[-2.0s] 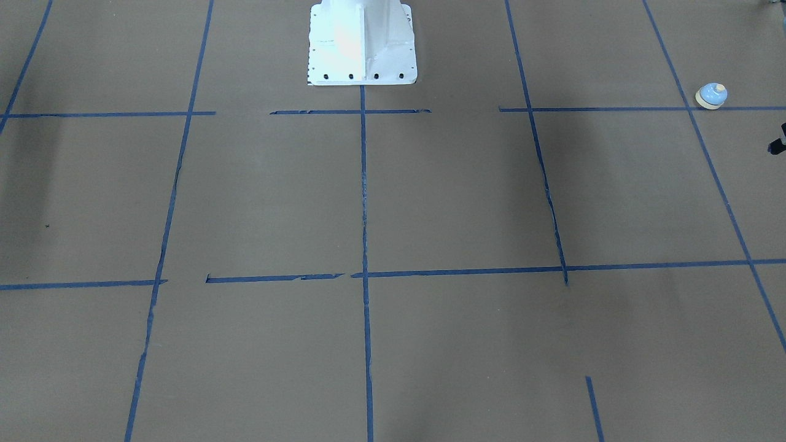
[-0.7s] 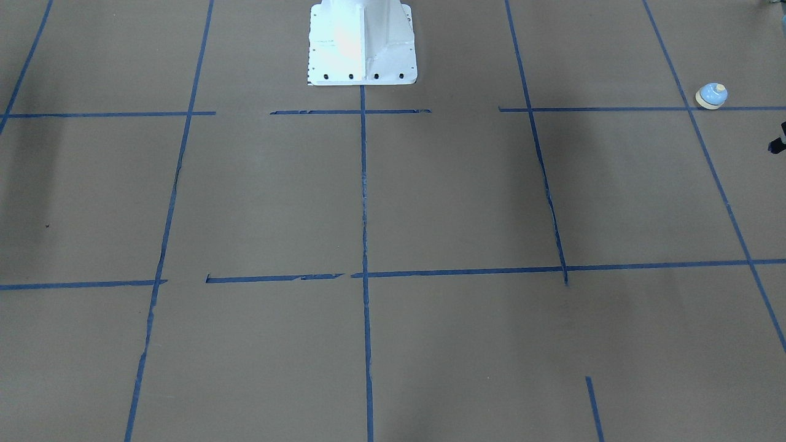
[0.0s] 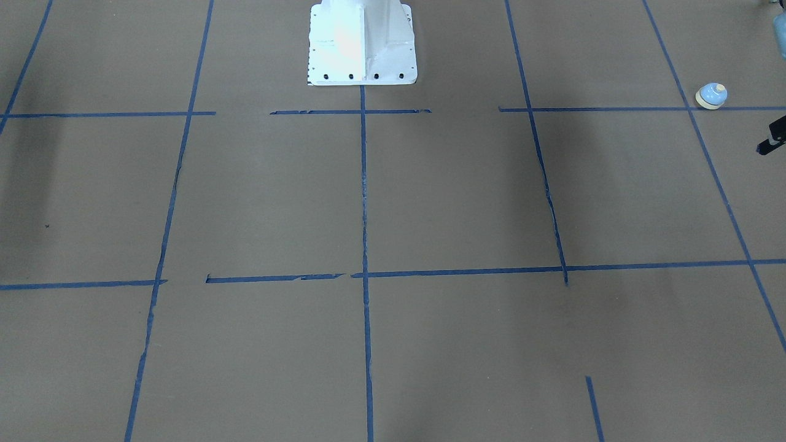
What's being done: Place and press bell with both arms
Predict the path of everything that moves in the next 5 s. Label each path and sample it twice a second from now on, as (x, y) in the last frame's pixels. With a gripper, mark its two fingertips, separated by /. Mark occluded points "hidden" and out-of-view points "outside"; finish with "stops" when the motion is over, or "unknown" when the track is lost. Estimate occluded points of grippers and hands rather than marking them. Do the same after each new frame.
small light blue bell: (711, 96) (711, 96) (711, 96) (711, 96) (711, 96) (711, 96) (711, 96) (711, 96) (677, 117) (624, 149) (571, 182)
robot's left gripper: outside/(761, 151) (775, 131)/(736, 126) (761, 91)/(726, 91) (746, 87)/(712, 85) (738, 86)/(705, 84) (735, 95)/(702, 93) (733, 96)/(700, 93) (730, 97)/(699, 94) (720, 101)/(697, 97) (684, 125)/(663, 119) (603, 176)/(581, 170)

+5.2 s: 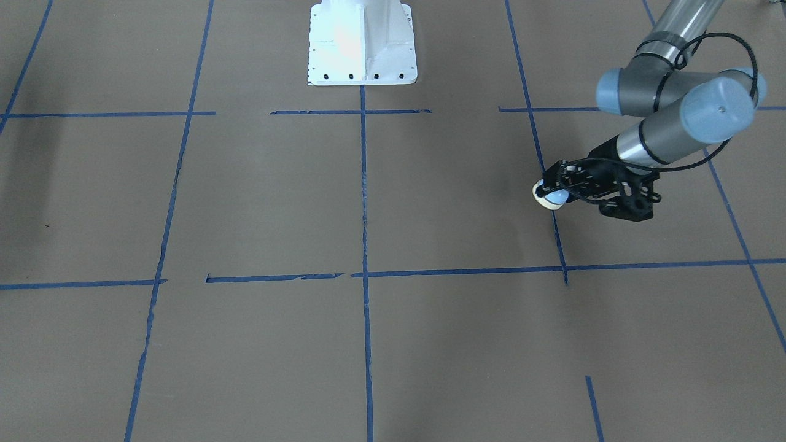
small light blue bell: (551, 194) (454, 219) (389, 237) (382, 241) (374, 244) stops
robot's left gripper: (565, 196)/(540, 190) (463, 218)/(435, 214) (389, 237)/(358, 241) (382, 239)/(352, 244) (384, 241)/(347, 247) (384, 245)/(337, 252) (470, 232)/(424, 237) (563, 191)/(522, 191) (587, 174)/(547, 174) stops
robot's right gripper: outside outside outside outside outside outside (88, 208)/(45, 215) (262, 214)/(226, 213) (339, 223)/(327, 220) (364, 230)/(364, 230) (368, 233)/(368, 233)

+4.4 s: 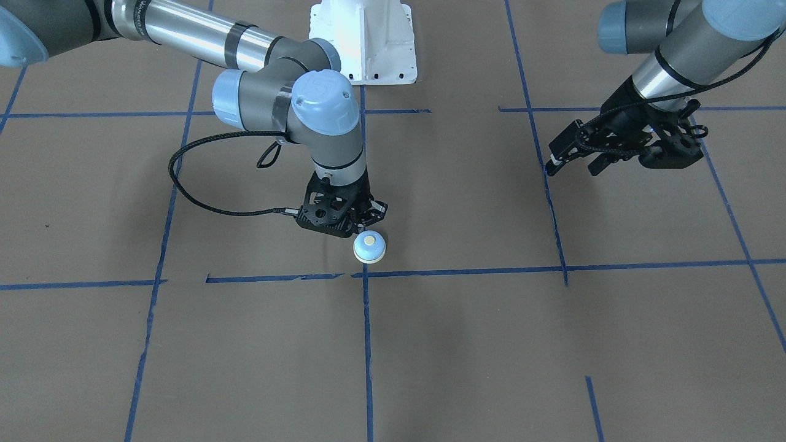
robot's left gripper: (589, 172)/(549, 172) (588, 171)/(549, 170) (589, 169)/(549, 169) (589, 168)/(549, 168) (591, 171)/(551, 171) (659, 197)/(614, 191) outside/(744, 204) outside outside outside outside
robot's right gripper: (361, 227)/(361, 227) (368, 233)/(368, 233) (368, 237)/(368, 237) (379, 236)/(379, 236) (300, 225)/(300, 225) (91, 224)/(77, 222) outside outside outside outside outside

